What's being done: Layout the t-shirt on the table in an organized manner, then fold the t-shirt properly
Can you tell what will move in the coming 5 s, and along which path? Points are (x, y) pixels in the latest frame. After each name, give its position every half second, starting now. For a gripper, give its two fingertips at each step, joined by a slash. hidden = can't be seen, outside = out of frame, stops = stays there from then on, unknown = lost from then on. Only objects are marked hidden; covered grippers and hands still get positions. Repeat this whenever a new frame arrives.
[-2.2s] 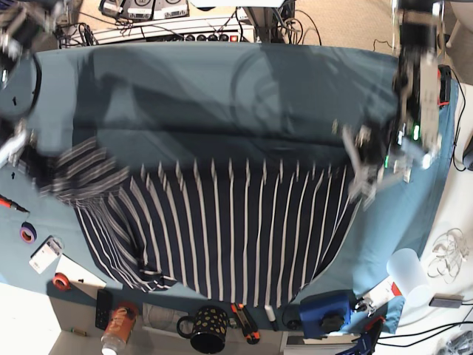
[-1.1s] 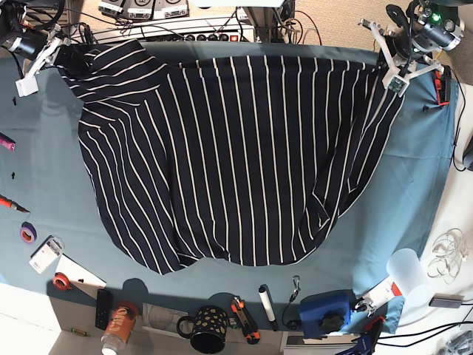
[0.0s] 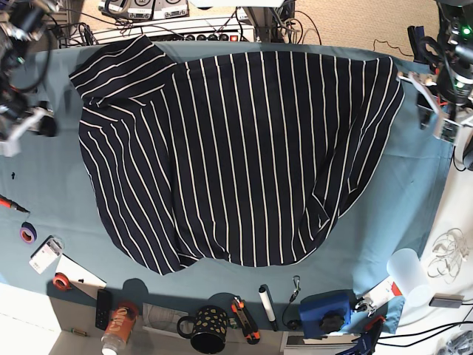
navy striped t-shirt: (228, 150) (229, 150) (223, 148) (218, 146) (214, 145) (214, 145) (214, 145) (222, 148) (232, 152) (236, 152) (236, 152)
robot's left gripper: (443, 137)/(425, 131) (440, 142)/(422, 136) (437, 142)/(418, 136) (437, 146)/(418, 140) (422, 148)/(403, 140) (379, 182)/(366, 175) (355, 207)/(343, 201) (364, 217)/(363, 217) (411, 221)/(410, 221) (377, 261)/(363, 257) (339, 273)/(325, 263)
robot's right gripper: (58, 127)/(49, 126) (95, 133)/(86, 134) (78, 120)/(78, 120) (47, 86)/(46, 86) (23, 117)/(16, 114) (33, 146)/(24, 143) (58, 143)/(48, 142) (55, 145)/(45, 143) (55, 145)/(45, 143) (53, 150)/(43, 148) (54, 149)/(44, 148)

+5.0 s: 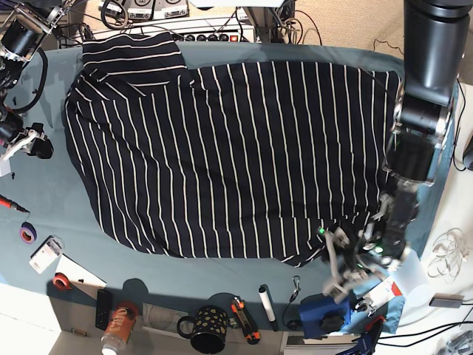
navy striped t-shirt: (236, 152) (236, 152) (247, 157) (254, 160) (256, 159) (259, 159) (260, 154) (260, 147) stops
robot's left gripper: (339, 273)/(325, 263) (333, 246)/(332, 246) (387, 286)/(386, 286) (369, 288)/(359, 289) (420, 322)/(412, 320) (447, 308)/(439, 306) (447, 309)/(439, 307) (447, 308)/(439, 307) (441, 302)/(433, 301) stops
robot's right gripper: (54, 149)/(44, 148) (54, 149)/(45, 147) (54, 149)/(45, 147) (53, 152)/(44, 150) (71, 158)/(62, 157) (117, 145)/(110, 143) (117, 89)/(116, 89) (118, 52)/(116, 52) (55, 113)/(43, 115) (105, 167)/(94, 169) (129, 172)/(129, 173)

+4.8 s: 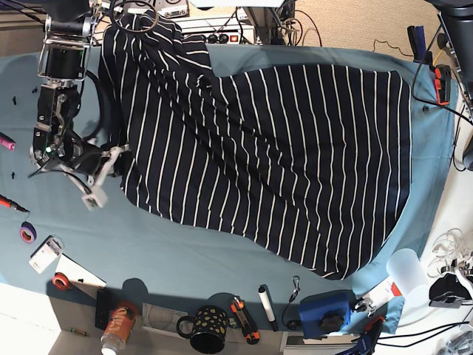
navy striped t-shirt: (259, 146) (259, 146) (259, 146) (260, 146) (266, 145) (272, 144) stops
robot's right gripper: (126, 163)/(124, 164) (146, 157)/(145, 158) (116, 177)/(101, 183) (133, 169)/(120, 172) (155, 177)/(154, 178) (191, 116)/(190, 117) (192, 88)/(190, 93) (169, 135)/(162, 145) (115, 160)/(102, 162) (147, 150)/(139, 151) (181, 164)/(174, 164)

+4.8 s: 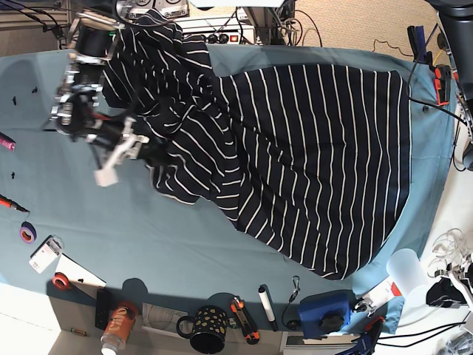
navy striped t-shirt: (275, 144) (276, 144) (276, 144) (276, 144) (276, 144) (276, 144) (279, 144) (281, 145) (240, 166) (219, 168) (224, 165)
robot's left gripper: (439, 307)/(431, 306) (439, 307)/(431, 306) (439, 307)/(431, 306) (439, 307)/(431, 305) (439, 306)/(431, 305) (439, 306)/(431, 305) (436, 307)/(427, 306) (435, 304)/(427, 303) (422, 289)/(415, 287) (395, 255)/(388, 253) (395, 254)/(388, 252)
robot's right gripper: (175, 154)/(167, 155) (179, 179)/(179, 179) (153, 209)/(153, 209) (154, 188)/(140, 192) (137, 173)/(126, 173) (155, 170)/(148, 167) (201, 166)/(192, 166) (192, 184)/(191, 184) (107, 282)/(106, 282) (61, 316)/(60, 315) (69, 314)/(56, 311)

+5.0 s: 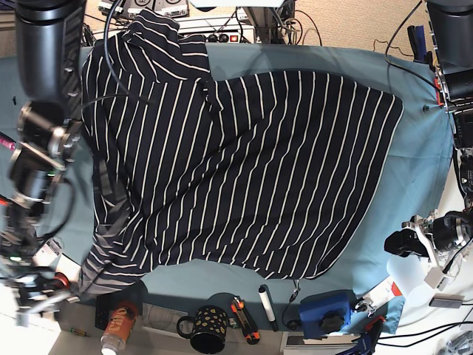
navy striped t-shirt: (224, 165) (224, 165) (223, 165) (223, 165) (223, 165) (223, 165) (222, 165) (213, 168) (196, 173) stops
robot's left gripper: (395, 254)/(388, 252) (394, 255)/(388, 253) (395, 257)/(388, 255) (395, 258)/(388, 256) (395, 258)/(388, 256) (394, 258)/(387, 256) (366, 259)/(360, 257) (367, 259)/(360, 257) (367, 259)/(360, 257) (371, 248)/(368, 247) (407, 217)/(404, 215)
robot's right gripper: (69, 314)/(56, 311) (54, 303)/(43, 301) (90, 212)/(79, 211) (119, 219)/(107, 216) (113, 241)/(100, 240) (118, 234)/(97, 230) (137, 213)/(119, 210) (72, 239)/(70, 238) (38, 241)/(36, 240) (43, 247)/(34, 244) (37, 177)/(31, 173)

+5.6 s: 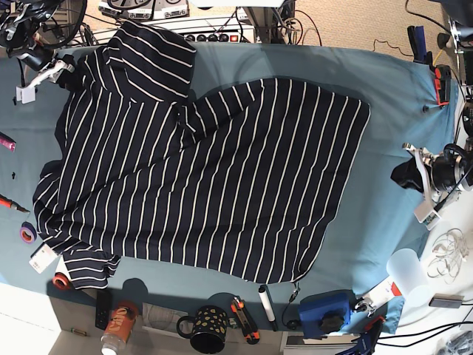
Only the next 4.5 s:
robot's left gripper: (397, 184)/(394, 181) (396, 188)/(392, 185) (396, 186)/(393, 183) (395, 176)/(392, 173) (395, 175)/(392, 172) (411, 146)/(406, 143) (427, 130)/(423, 129) stops
robot's right gripper: (86, 80)/(80, 78) (95, 81)/(88, 80) (56, 118)/(55, 118) (31, 161)/(30, 160) (47, 146)/(37, 145) (36, 104)/(29, 101) (70, 74)/(62, 70) (94, 83)/(86, 81) (68, 68)/(59, 65) (68, 62)/(60, 57)

